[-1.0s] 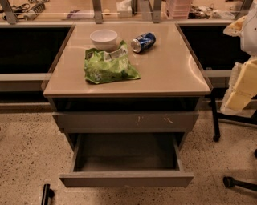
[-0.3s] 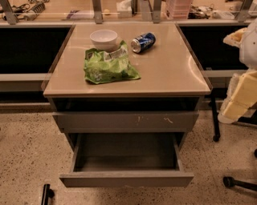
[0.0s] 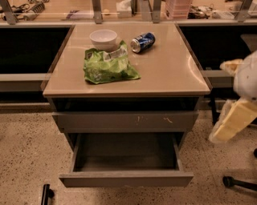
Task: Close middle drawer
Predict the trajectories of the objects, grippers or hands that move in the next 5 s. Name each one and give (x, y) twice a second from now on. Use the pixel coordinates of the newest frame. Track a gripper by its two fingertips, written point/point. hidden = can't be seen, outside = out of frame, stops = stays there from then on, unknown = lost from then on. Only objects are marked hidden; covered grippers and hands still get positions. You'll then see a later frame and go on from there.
robot gripper: (221, 66)/(213, 139) (213, 90)/(198, 152) (211, 103)/(193, 162) (211, 119)/(189, 173) (204, 135)/(186, 171) (196, 143)/(188, 158) (191, 148)/(189, 153) (184, 150)/(183, 153) (169, 153)/(168, 155) (168, 156)/(167, 159) (167, 167)/(167, 169)

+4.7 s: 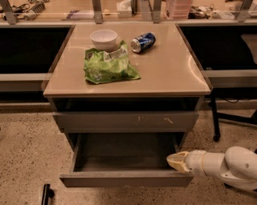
grey drawer: (126, 159) (126, 159) (126, 159) (126, 158) (126, 154) (126, 151) (126, 148) (126, 146) (126, 144) stops
robot gripper: (167, 157)/(167, 160) (167, 172)/(166, 174) (165, 179)/(164, 182) (162, 180)/(162, 183) (159, 171)/(158, 173) (159, 165)/(159, 167) (159, 159)/(159, 161) (161, 156)/(161, 158) (161, 153)/(161, 155) (163, 153)/(162, 155) (166, 159)/(166, 161)

